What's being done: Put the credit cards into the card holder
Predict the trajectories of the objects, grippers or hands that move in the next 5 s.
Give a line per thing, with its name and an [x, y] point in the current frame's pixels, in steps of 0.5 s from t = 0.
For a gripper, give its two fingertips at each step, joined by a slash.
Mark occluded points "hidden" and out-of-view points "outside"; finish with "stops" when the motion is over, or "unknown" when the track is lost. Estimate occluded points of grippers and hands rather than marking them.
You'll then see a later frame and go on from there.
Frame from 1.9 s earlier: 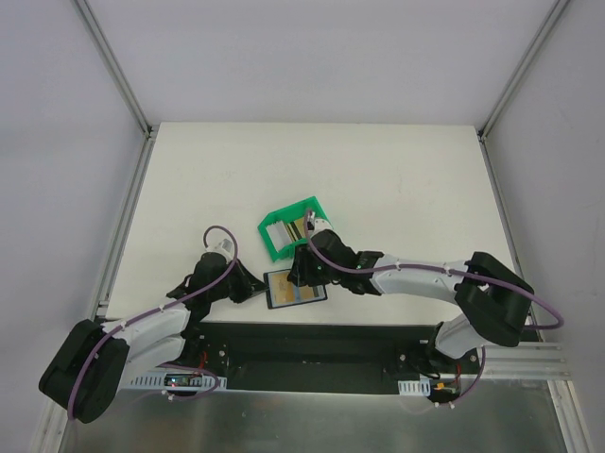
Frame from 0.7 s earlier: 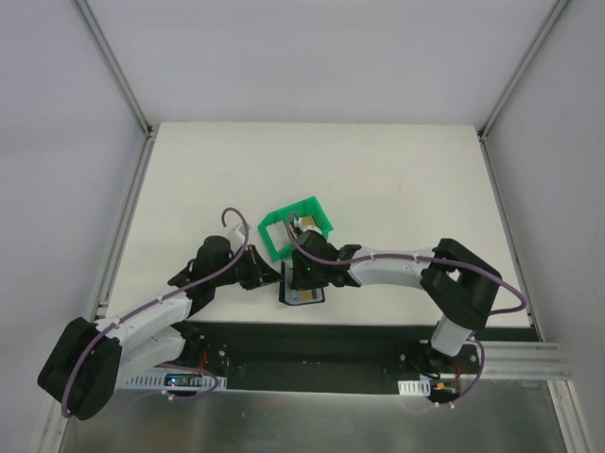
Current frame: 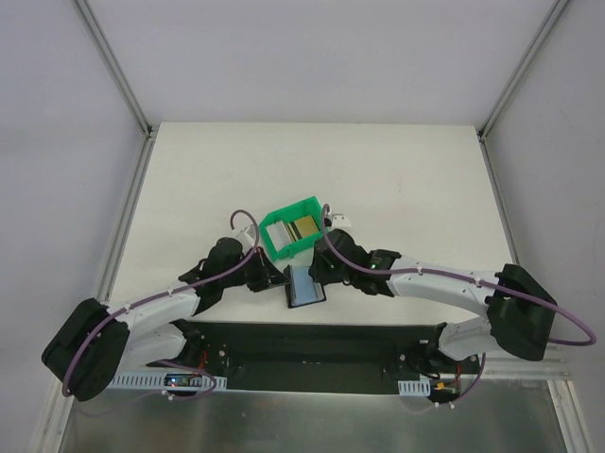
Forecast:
robot's left gripper: [289, 279]/[289, 279] [271, 288]/[271, 288] stops
robot's right gripper: [310, 272]/[316, 271] [301, 285]/[312, 284] [302, 283]/[313, 282] [297, 286]/[307, 285] [274, 290]/[282, 289] [297, 277]/[307, 276] [303, 285]/[314, 284] [281, 287]/[291, 287] [283, 280]/[293, 278] [307, 286]/[318, 285] [305, 286]/[312, 285]

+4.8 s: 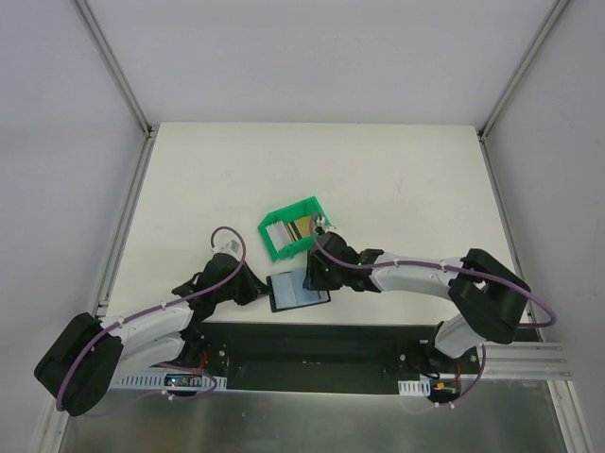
gold credit card: hidden hidden hidden hidden hidden hidden hidden hidden [285, 235] [282, 231] [292, 219]
robot's right gripper: [304, 286]/[314, 285] [297, 288]/[302, 287] [275, 291]/[284, 289] [293, 273]/[305, 272] [282, 232]/[304, 228] [273, 236]/[296, 233] [269, 238]/[292, 235] [272, 238]/[288, 236] [276, 236]/[284, 234] [283, 233]/[284, 232] [293, 216]/[293, 216]

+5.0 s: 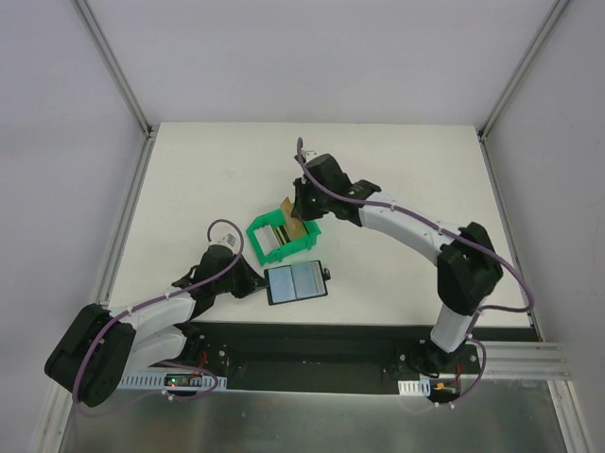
gold credit card: [293, 218] [298, 240] [298, 275] [297, 283] [297, 284] [296, 284] [295, 285] [294, 286] [294, 286] [294, 286] [288, 288]
robot's right gripper: [293, 214]/[293, 214] [300, 266]/[300, 266] [300, 282]/[300, 282] [303, 285]/[303, 285] [302, 285]/[302, 285] [300, 284]/[300, 284] [295, 283]/[301, 284] [301, 280]/[311, 281] [301, 285]/[311, 283] [295, 284]/[305, 283] [287, 287]/[297, 286]

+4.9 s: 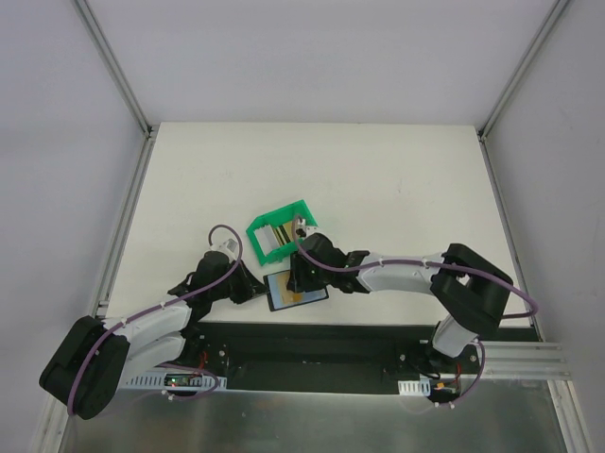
robot's right gripper: [288, 287]/[297, 285] [281, 291]/[290, 289] [287, 286]/[296, 284] [305, 284]/[311, 283] [309, 282]/[316, 280] [283, 292]/[292, 290] [281, 294]/[291, 293] [280, 293]/[289, 292] [294, 245]/[308, 243] [306, 214]/[325, 212] [307, 220]/[322, 218]

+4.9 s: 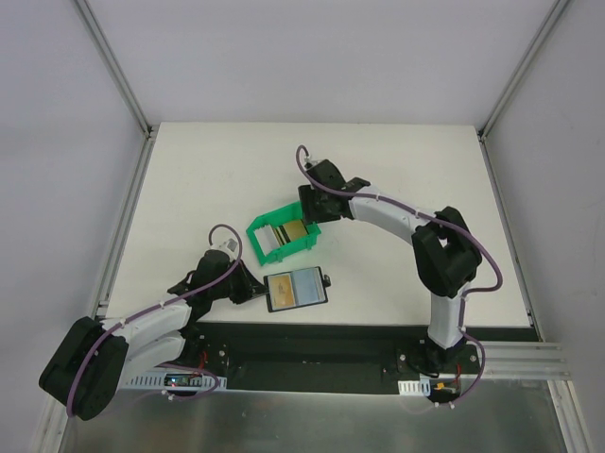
green plastic bin: [284, 232] [298, 225] [307, 222] stops
robot's left gripper: [266, 290]/[266, 290] [266, 290]/[266, 290] [267, 290]/[267, 290] [269, 285]/[269, 285] [279, 276]/[279, 276] [297, 280]/[297, 280] [299, 283]/[306, 282] [296, 284]/[305, 283] [294, 284]/[303, 284] [296, 284]/[302, 284] [302, 281]/[309, 280]
robot's right gripper: [306, 221]/[321, 218] [322, 209]/[334, 208] [331, 213]/[345, 212] [335, 228]/[350, 228] [326, 281]/[339, 282] [316, 286]/[328, 287] [319, 286]/[334, 285] [309, 295]/[325, 288] [319, 289]/[333, 284] [329, 286]/[341, 284] [319, 280]/[331, 278]

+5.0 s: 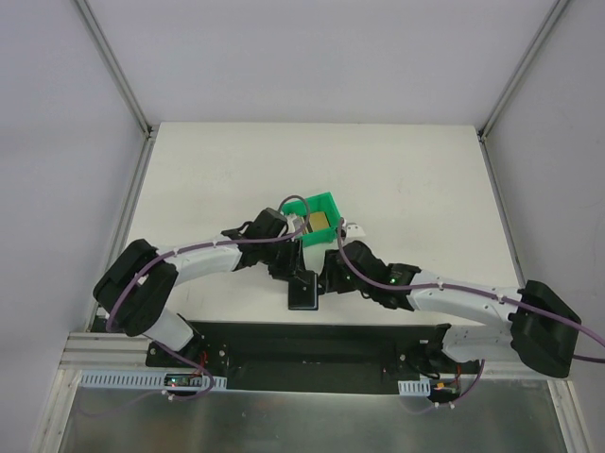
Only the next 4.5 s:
robot's left gripper: [302, 281]/[309, 280] [306, 279]/[314, 278] [306, 279]/[313, 278] [303, 277]/[310, 276] [297, 277]/[302, 277] [298, 285]/[305, 286] [290, 278]/[301, 280] [287, 283]/[298, 286] stops
robot's right gripper: [319, 280]/[331, 278] [314, 286]/[316, 286] [310, 297]/[310, 297] [312, 294]/[312, 294] [311, 293]/[311, 293] [314, 294]/[314, 294] [315, 296]/[316, 296] [314, 286]/[316, 285] [334, 279]/[336, 279] [323, 283]/[325, 283]

